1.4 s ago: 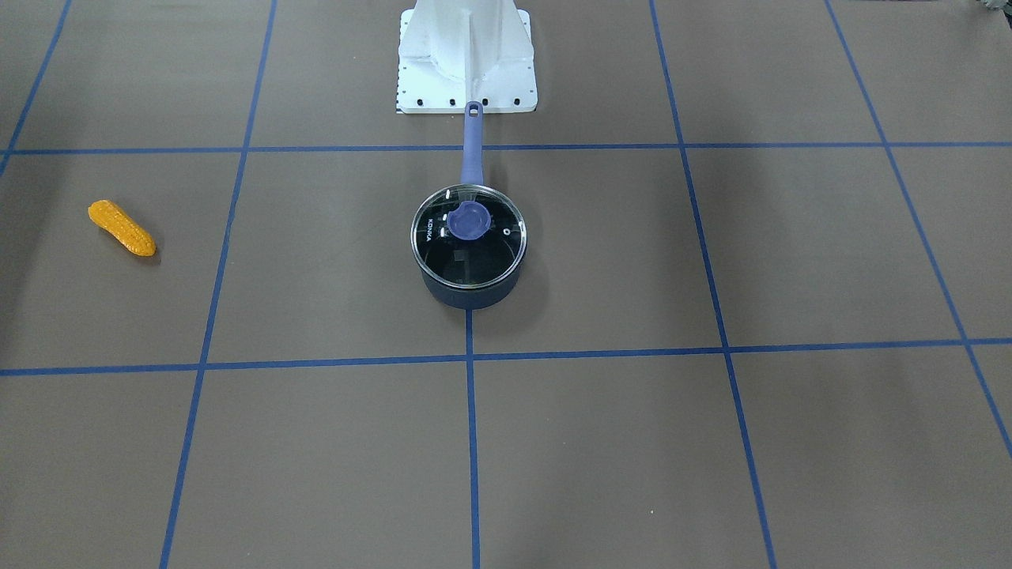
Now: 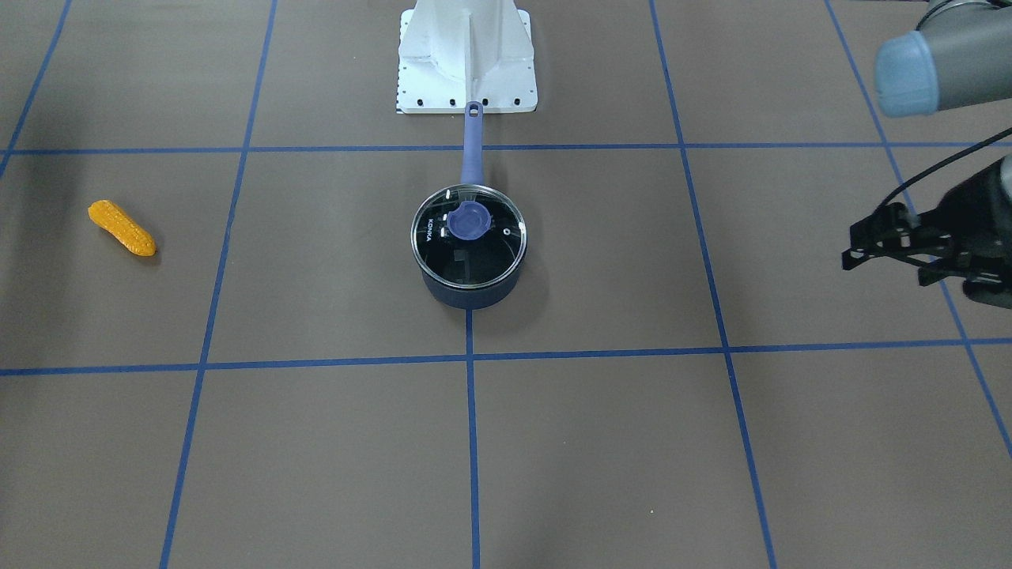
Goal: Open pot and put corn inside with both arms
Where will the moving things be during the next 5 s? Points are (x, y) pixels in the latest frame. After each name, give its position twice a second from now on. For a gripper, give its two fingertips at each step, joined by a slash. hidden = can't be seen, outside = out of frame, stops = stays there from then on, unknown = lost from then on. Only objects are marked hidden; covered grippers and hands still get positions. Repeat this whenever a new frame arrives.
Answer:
robot's left gripper: (921, 278)/(851, 263) (719, 288)/(647, 271) (590, 275)/(521, 251) (532, 272)/(470, 244) (517, 260)/(459, 233) (503, 242)/(447, 216) (500, 237)/(446, 210) (494, 233)/(443, 209) (490, 231)/(447, 212) (490, 226)/(452, 209) (495, 221)/(456, 203)
robot's right gripper: outside (11, 232)/outside (73, 222)/(17, 257) (108, 219)/(55, 253) (126, 215)/(76, 249) (135, 211)/(87, 246) (138, 210)/(91, 245) (139, 210)/(92, 245) (139, 210)/(92, 245) (144, 208)/(98, 243) (146, 210)/(101, 244)

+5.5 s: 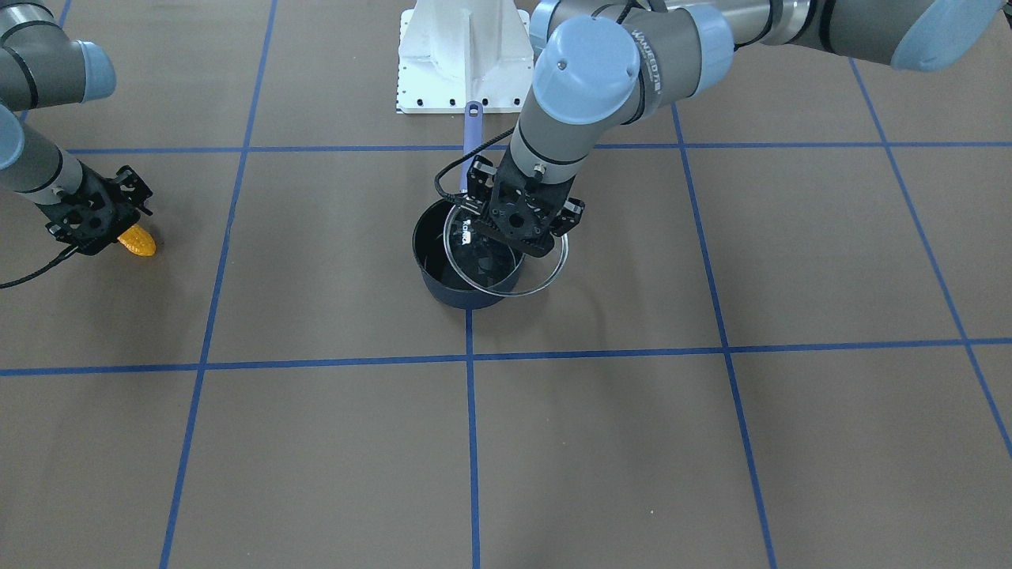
yellow corn cob: (122, 228) (125, 230) (159, 246) (245, 229) (351, 210) (414, 202) (439, 202) (448, 203) (454, 213) (456, 236) (457, 258)
glass lid with blue knob: (504, 245) (565, 263) (635, 278) (699, 282) (765, 288) (797, 305) (805, 312) stops
robot's left gripper: (528, 232)/(487, 214) (591, 253)/(550, 233) (660, 271)/(620, 249) (726, 277)/(688, 254) (797, 284)/(760, 260) (828, 309)/(795, 285) (835, 312)/(802, 289) (837, 309)/(804, 286) (842, 310)/(795, 277) (863, 312)/(813, 279) (891, 305)/(835, 273)
robot's right gripper: (150, 212)/(115, 240) (140, 222)/(122, 235) (171, 237)/(152, 251) (258, 216)/(237, 230) (370, 194)/(348, 206) (436, 193)/(415, 203) (455, 194)/(434, 203) (459, 198)/(438, 207) (467, 195)/(446, 204) (483, 187)/(434, 205) (428, 203)/(366, 223)

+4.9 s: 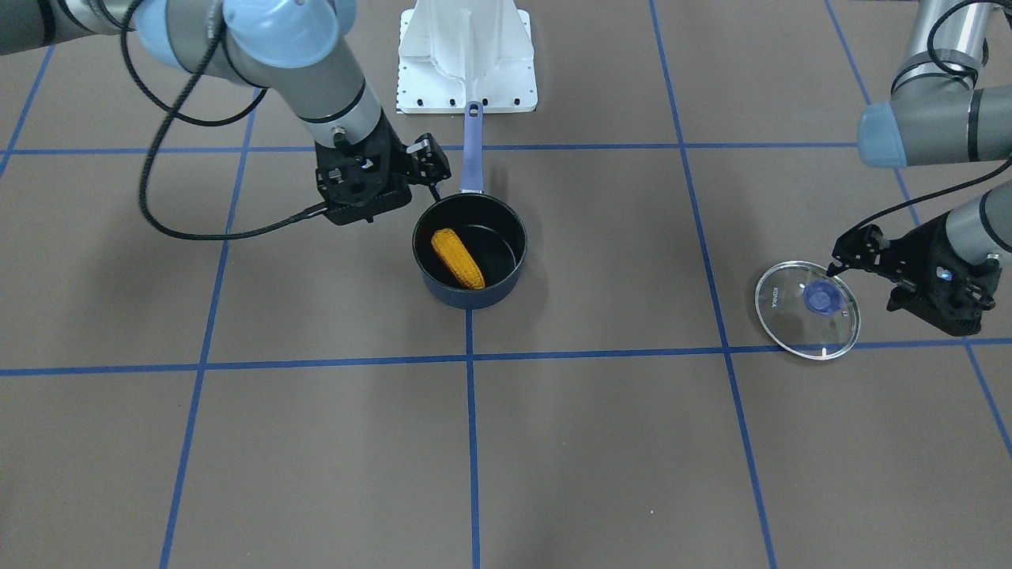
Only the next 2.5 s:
robot's left gripper: (886, 305)/(831, 273) (960, 307)/(897, 275) outside/(989, 265) outside outside outside
robot's right gripper: (439, 200)/(378, 219) (292, 241)/(221, 258) (84, 280)/(1, 291) outside outside outside

